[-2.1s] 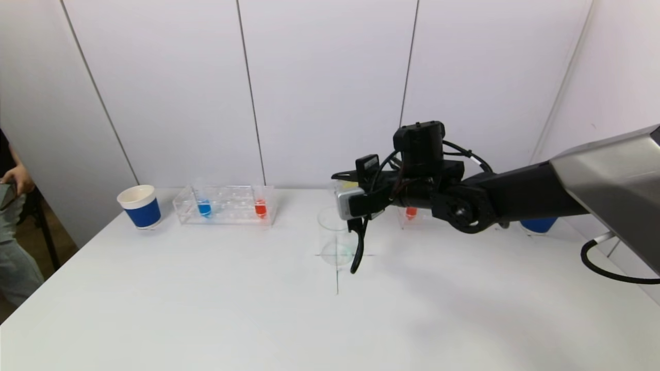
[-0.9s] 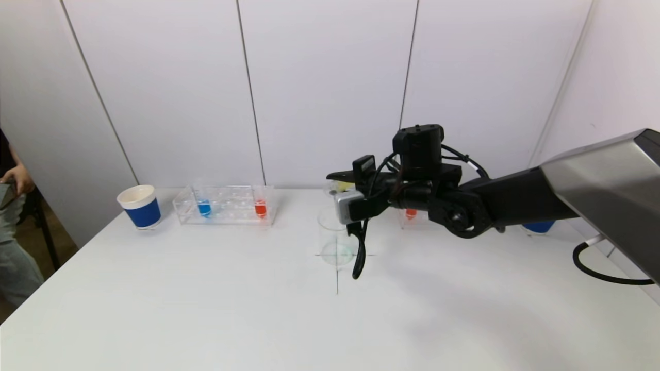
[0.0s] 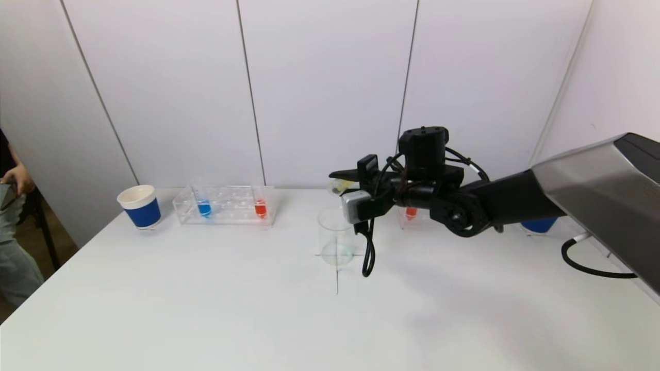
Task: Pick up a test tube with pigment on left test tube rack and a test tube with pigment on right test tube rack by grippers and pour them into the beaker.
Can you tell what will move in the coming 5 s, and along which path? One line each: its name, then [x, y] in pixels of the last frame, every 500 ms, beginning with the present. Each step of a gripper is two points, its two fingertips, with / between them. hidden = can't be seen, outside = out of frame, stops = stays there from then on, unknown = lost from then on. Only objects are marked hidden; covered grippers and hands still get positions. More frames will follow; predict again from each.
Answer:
test tube with yellow pigment: [348, 184] [348, 185] [347, 186] [347, 187] [351, 186] [353, 185] [353, 183] [353, 181] [352, 179] [351, 178] [352, 171]

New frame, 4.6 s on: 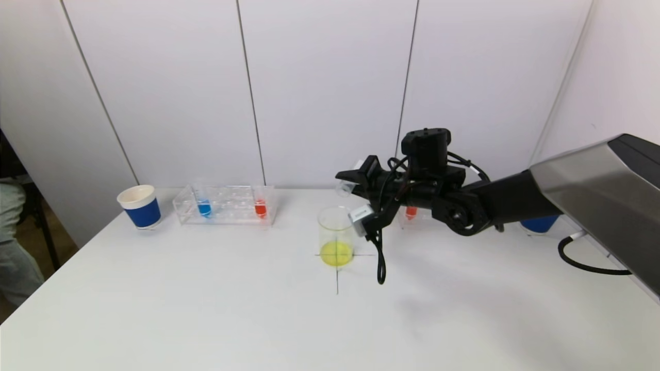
test tube with yellow pigment: [351, 178] [352, 169] [354, 160] [368, 136] [418, 98] [482, 61] [541, 56] [577, 61] [583, 95] [580, 120] [572, 137]
robot's right gripper: [343, 180]/[339, 172] [339, 183]/[335, 174] [335, 170]/[335, 158] [350, 135]/[353, 122] [397, 96]/[406, 83] [466, 43]/[480, 34] [531, 32]/[547, 28] [570, 38]/[586, 36] [575, 73]/[591, 73] [574, 100]/[589, 100] [566, 120]/[580, 120]

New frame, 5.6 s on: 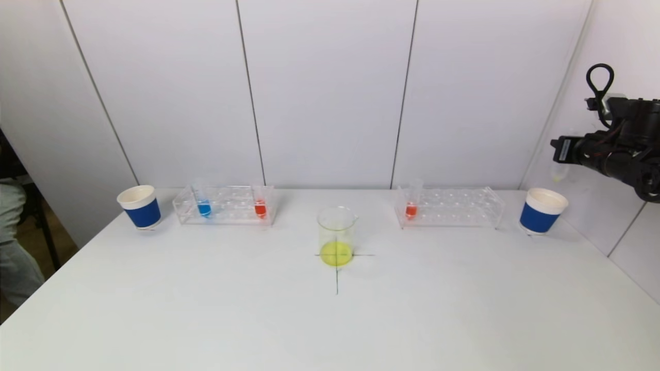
test tube with yellow pigment: [563, 156] [557, 168] [553, 183] [550, 190] [549, 193] [548, 195] [544, 200] [539, 205] stops
robot's right gripper: [558, 138]/[571, 139] [554, 149]/[566, 150] [551, 162]/[563, 163] [549, 172]/[561, 173] [549, 176]/[561, 178] [549, 176]/[560, 178] [542, 176]/[567, 179] [532, 175]/[578, 180] [537, 162]/[585, 168] [543, 144]/[598, 148] [571, 156]/[634, 159]

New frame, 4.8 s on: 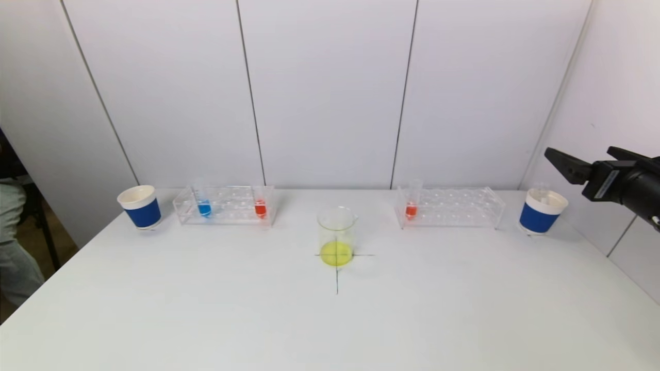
robot's right gripper: [556, 145]/[616, 148] [596, 171]/outside [618, 218]/outside [640, 269]/outside outside outside outside outside stops

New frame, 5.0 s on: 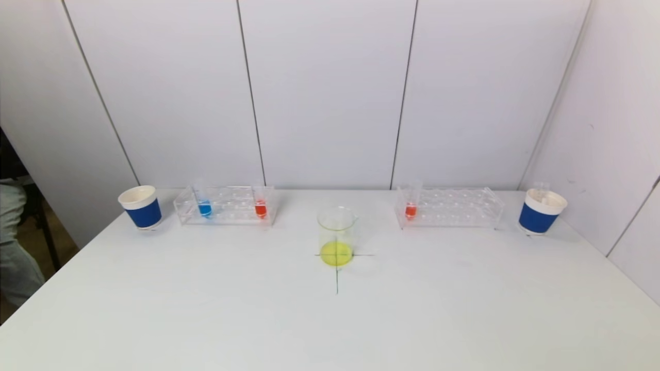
robot's left gripper: outside outside outside outside outside outside/[46, 133] [61, 138]/[130, 143] [116, 154]/[171, 157] [146, 166]/[193, 169] [162, 179]/[204, 181] [170, 181]/[211, 183]

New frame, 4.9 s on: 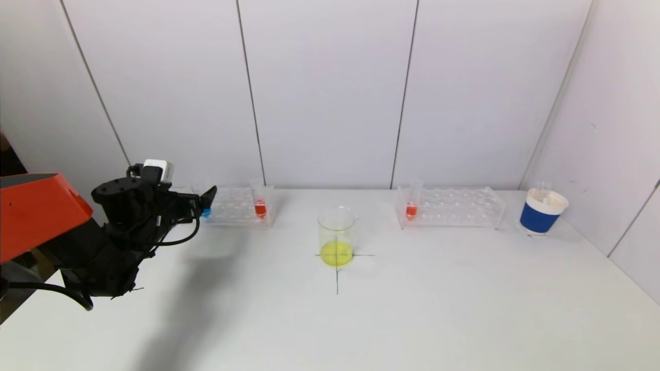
robot's left gripper: [168, 182]/[209, 184] [174, 180]/[214, 183] [177, 180]/[215, 182] [178, 180]/[216, 182] [178, 181]/[216, 183] [179, 181]/[216, 183] [179, 180]/[217, 182] [179, 180]/[217, 182] [178, 180]/[216, 181] [183, 179]/[214, 181] [194, 179]/[203, 180]

